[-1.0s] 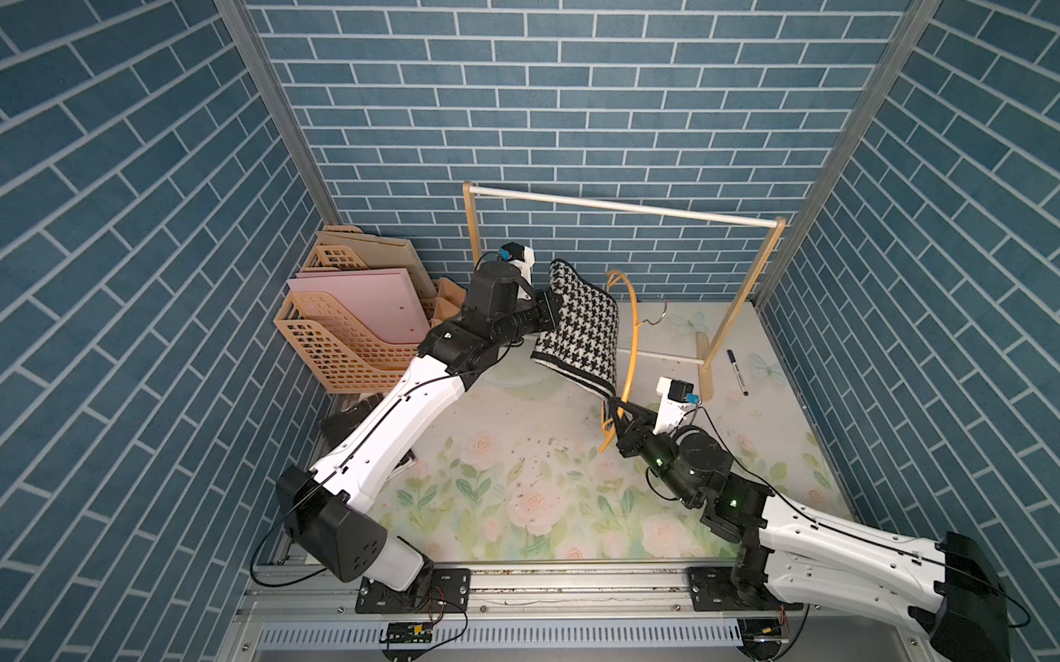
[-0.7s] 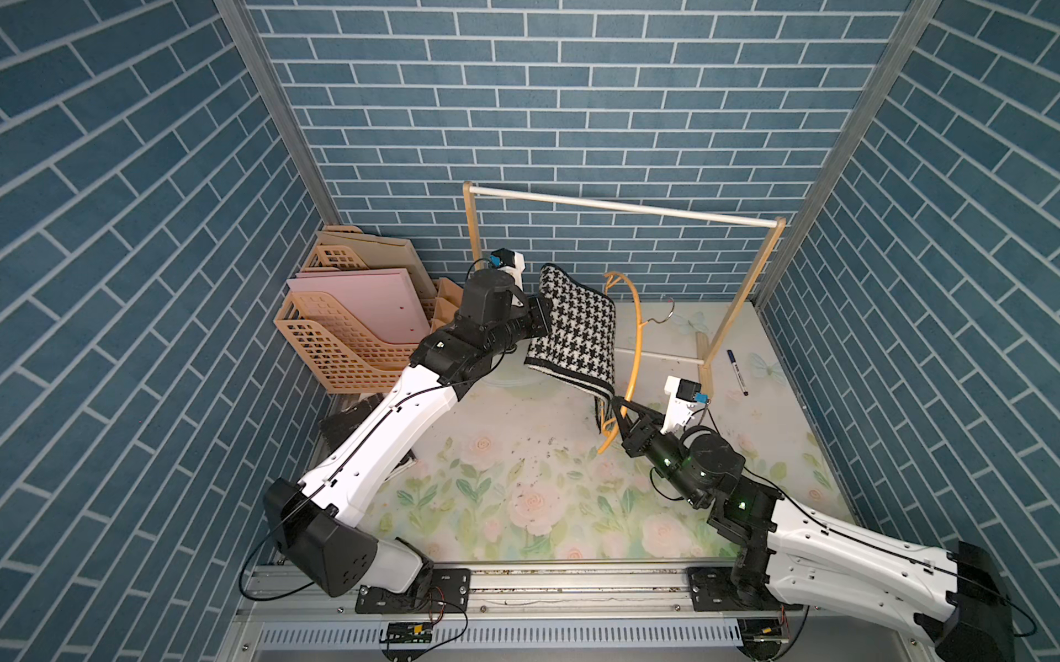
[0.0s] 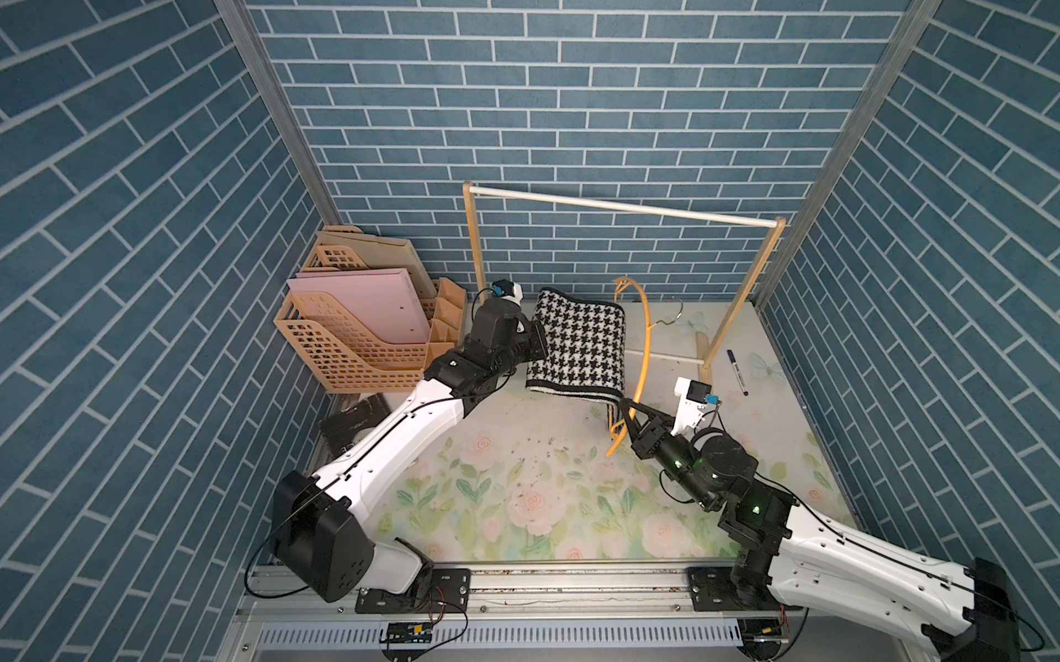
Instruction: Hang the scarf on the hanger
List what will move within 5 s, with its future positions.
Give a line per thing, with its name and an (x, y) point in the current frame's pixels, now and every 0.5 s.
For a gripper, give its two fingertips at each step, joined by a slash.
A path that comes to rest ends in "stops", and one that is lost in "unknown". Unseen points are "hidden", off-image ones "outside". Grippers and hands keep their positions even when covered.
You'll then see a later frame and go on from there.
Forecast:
black and white houndstooth scarf: (581, 349) (587, 355) (588, 357) (587, 359) (588, 362) (590, 362) (602, 357) (597, 350) (600, 314) (596, 302) (601, 299)
orange clothes hanger: (638, 359) (635, 358) (630, 355) (624, 354) (620, 356) (619, 355) (619, 347) (618, 339) (621, 302) (619, 289) (619, 283)
robot's left gripper: (541, 330)/(543, 329) (547, 348)/(549, 348) (552, 355)/(554, 355) (555, 366)/(556, 366) (555, 372)/(557, 372) (555, 373)/(557, 373) (550, 389)/(579, 382) (534, 385)/(567, 379) (490, 377)/(532, 370) stops
robot's right gripper: (622, 400)/(625, 400) (624, 392)/(627, 392) (618, 389)/(622, 389) (613, 384)/(616, 384) (611, 382)/(615, 382) (612, 382)/(615, 382) (609, 376)/(613, 376) (607, 371)/(611, 371) (609, 323)/(613, 323) (605, 304)/(609, 305) (608, 302)/(611, 303)

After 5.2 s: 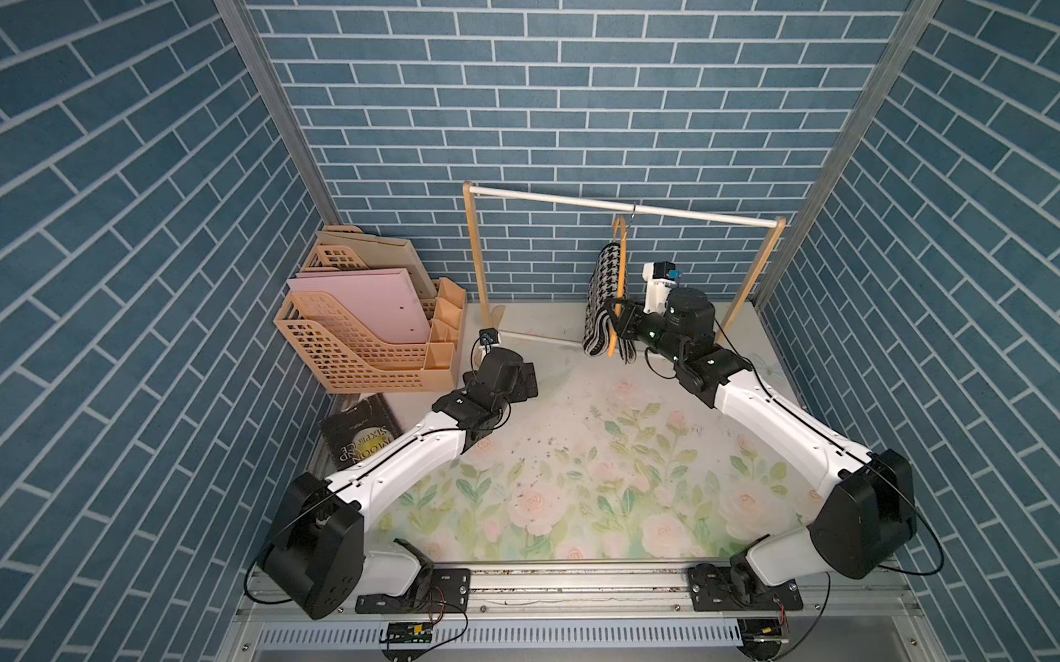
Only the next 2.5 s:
robot's left gripper: (487, 375)/(529, 369) (487, 372)/(529, 367) (415, 377)/(460, 361) (399, 402)/(442, 390) (399, 404)/(442, 396) (401, 394)/(444, 387)
robot's right gripper: (606, 301)/(614, 302) (600, 333)/(631, 335) (648, 405)/(690, 400) (698, 397)/(742, 400) stops

